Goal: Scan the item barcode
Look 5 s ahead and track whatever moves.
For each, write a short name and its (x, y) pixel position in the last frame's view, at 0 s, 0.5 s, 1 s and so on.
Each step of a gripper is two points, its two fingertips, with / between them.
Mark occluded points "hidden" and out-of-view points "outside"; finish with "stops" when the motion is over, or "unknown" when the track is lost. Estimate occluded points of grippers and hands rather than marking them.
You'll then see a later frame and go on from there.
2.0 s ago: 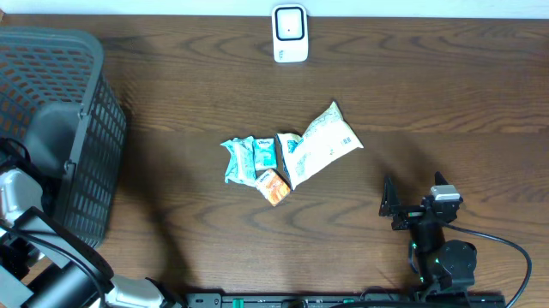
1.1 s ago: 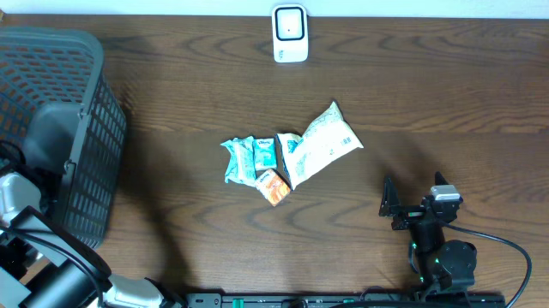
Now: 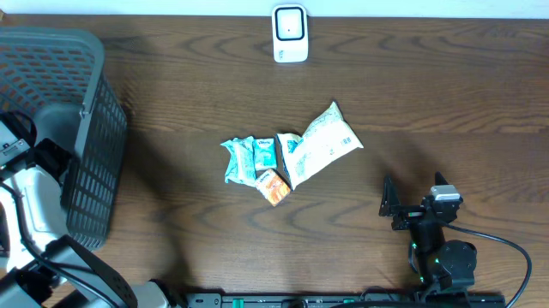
left gripper: (58, 175)/(38, 181) (45, 217)/(22, 228) (45, 216)/(22, 226) (46, 214)/(24, 224) (46, 216)/(24, 226) (46, 217)/(24, 228) (46, 217)/(24, 228) (33, 184)/(12, 190) (42, 120)/(11, 131) (125, 119)/(95, 125) (245, 162)/(228, 151)

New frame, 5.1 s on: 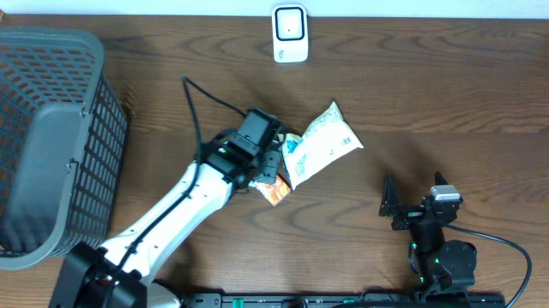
left gripper: (269, 171)/(255, 156) (302, 185)/(288, 169) (326, 204)/(311, 184) (326, 209)/(310, 189) (277, 183)/(267, 161) (232, 159)/(229, 137) stops
right gripper: (387, 177)/(438, 172) (387, 177)/(438, 172) (387, 177)/(438, 172) (387, 177)/(438, 172) (385, 176)/(436, 169) (379, 173)/(429, 161) (362, 165)/(407, 145) (348, 169)/(368, 157) (322, 177)/(331, 159) (310, 199)/(337, 185) (313, 202)/(340, 191)

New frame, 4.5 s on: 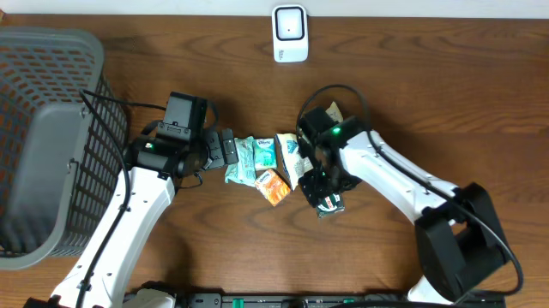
small dark green box with round white label: (327, 199) (328, 200) (341, 192) (360, 171) (365, 159) (366, 160) (365, 161) (353, 171) (327, 157) (312, 127) (305, 115)
right gripper: (310, 200)/(337, 187) (314, 202)/(340, 191) (329, 189)/(355, 191) (349, 156)/(379, 176) (351, 145)/(385, 158) (348, 160)/(377, 152) (352, 166)/(378, 155) (340, 169)/(367, 170) (319, 147)/(336, 166) (308, 112)/(316, 141) (301, 100)/(308, 129)

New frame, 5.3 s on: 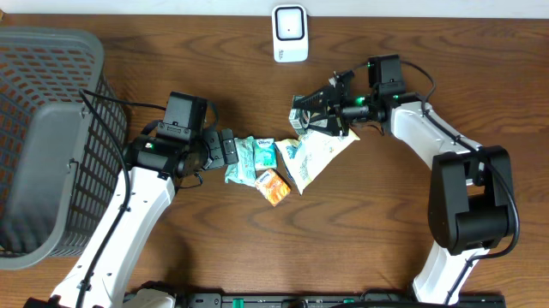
small dark green box with round white label: (300, 115) (286, 94) hidden hidden hidden hidden (399, 105) (429, 137) (431, 149) stops
right gripper: (295, 102)/(305, 128) (282, 82)/(287, 107) (280, 20)/(283, 49) (276, 27)/(278, 54) (305, 48)/(313, 67) (346, 72)/(364, 82) (388, 100)/(412, 106) (415, 125)/(447, 138) (381, 118)/(422, 137) (299, 104)/(328, 113) (278, 140)/(302, 145)

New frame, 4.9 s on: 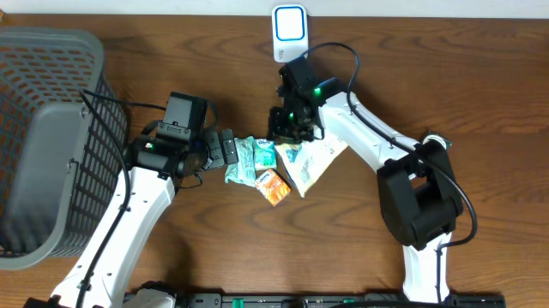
large cream snack bag: (314, 151) (334, 156) (358, 145) (355, 146) (354, 149) (355, 150) (353, 149) (350, 148) (333, 142) (314, 139) (306, 139)
right gripper: (272, 137)/(296, 143) (320, 159)/(341, 159) (350, 134)/(369, 134) (339, 142)/(359, 141) (315, 146)/(335, 143) (317, 143)/(339, 140) (372, 140)/(404, 140) (381, 158)/(411, 158) (343, 139)/(364, 139) (316, 133)/(334, 131) (293, 140)/(315, 138)

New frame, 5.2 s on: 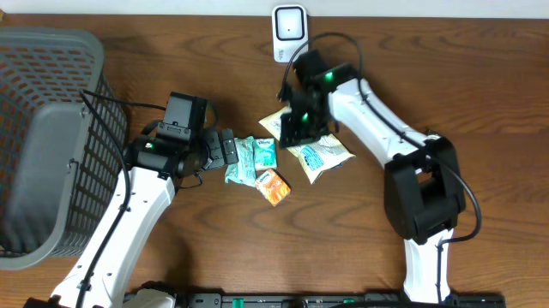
large cream snack bag: (306, 139) (315, 134) (317, 133) (318, 133) (318, 133) (310, 131) (311, 133) (320, 139) (328, 146) stops
small teal tissue pack: (265, 153) (267, 159) (267, 161) (268, 163) stops
small orange tissue pack: (273, 187) (271, 193) (271, 194) stops
left gripper: (230, 158)/(226, 136) (230, 158)/(226, 136) (230, 158)/(226, 136) (230, 158)/(226, 136) (230, 158)/(226, 136) (230, 158)/(226, 136) (230, 155)/(227, 134) (231, 151)/(228, 130) (231, 146)/(229, 126) (263, 144)/(263, 127) (293, 144)/(298, 130)
right gripper: (283, 145)/(307, 142) (317, 158)/(338, 156) (324, 139)/(349, 140) (332, 125)/(363, 131) (329, 127)/(364, 140) (320, 129)/(342, 138) (324, 132)/(337, 138) (331, 134)/(344, 140) (338, 136)/(351, 141) stops

